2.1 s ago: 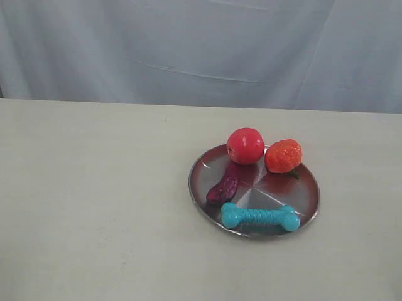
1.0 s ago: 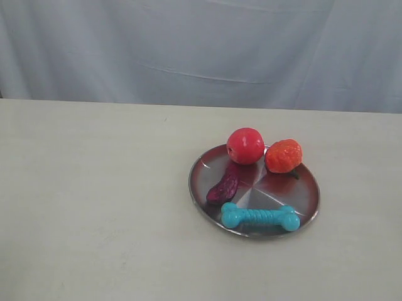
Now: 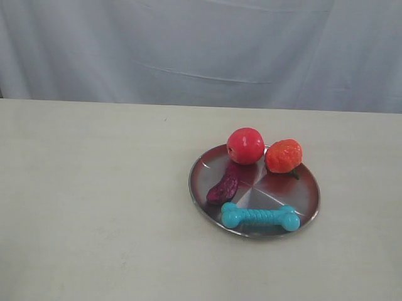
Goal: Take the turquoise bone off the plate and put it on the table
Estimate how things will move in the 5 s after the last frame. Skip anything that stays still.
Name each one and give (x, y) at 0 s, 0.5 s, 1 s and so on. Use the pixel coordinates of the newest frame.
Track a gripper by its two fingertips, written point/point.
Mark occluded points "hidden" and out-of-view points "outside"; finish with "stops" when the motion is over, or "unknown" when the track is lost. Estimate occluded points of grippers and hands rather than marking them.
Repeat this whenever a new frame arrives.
turquoise toy bone: (260, 217) (260, 217) (260, 217) (260, 217) (260, 217) (260, 217) (260, 217) (260, 217) (260, 217) (262, 198) (313, 145)
robot's right gripper: outside (314, 102)/(315, 102) (268, 176)/(268, 176) (254, 189)/(255, 189) (258, 192)/(259, 189) (255, 201)/(263, 181) (258, 231)/(266, 206) (253, 224)/(262, 199) (253, 231)/(260, 210) (254, 225)/(261, 208) (285, 132)/(302, 119)

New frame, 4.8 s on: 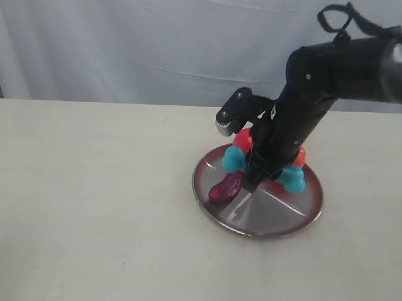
turquoise toy bone: (263, 169) (387, 108) (362, 149) (342, 182) (342, 186) (341, 189) stops
robot's right gripper: (254, 180)/(264, 164) (373, 112)/(398, 107) (350, 160)/(370, 157) (338, 184)/(354, 182) (336, 184)/(356, 181) (333, 185)/(361, 181) (360, 140)/(388, 136) (401, 53)/(401, 53) outside outside outside

